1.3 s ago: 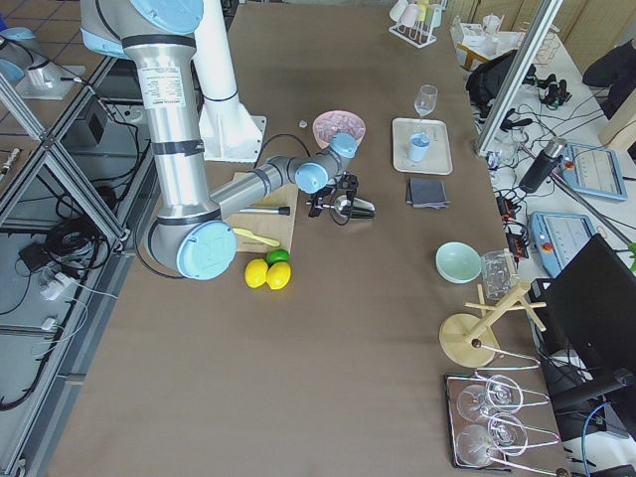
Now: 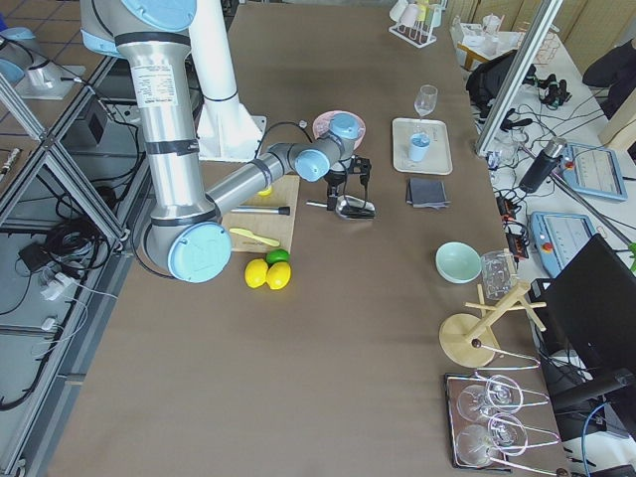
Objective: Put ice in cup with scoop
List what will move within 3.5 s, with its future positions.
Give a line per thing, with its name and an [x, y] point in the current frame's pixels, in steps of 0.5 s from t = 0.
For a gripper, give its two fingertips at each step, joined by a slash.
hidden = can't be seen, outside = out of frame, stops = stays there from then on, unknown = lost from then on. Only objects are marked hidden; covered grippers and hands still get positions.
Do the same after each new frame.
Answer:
robot's right gripper: [330, 189]/[329, 209] [342, 202]/[343, 224] [339, 252]/[342, 280] [323, 308]/[323, 343] [323, 314]/[321, 349] stops

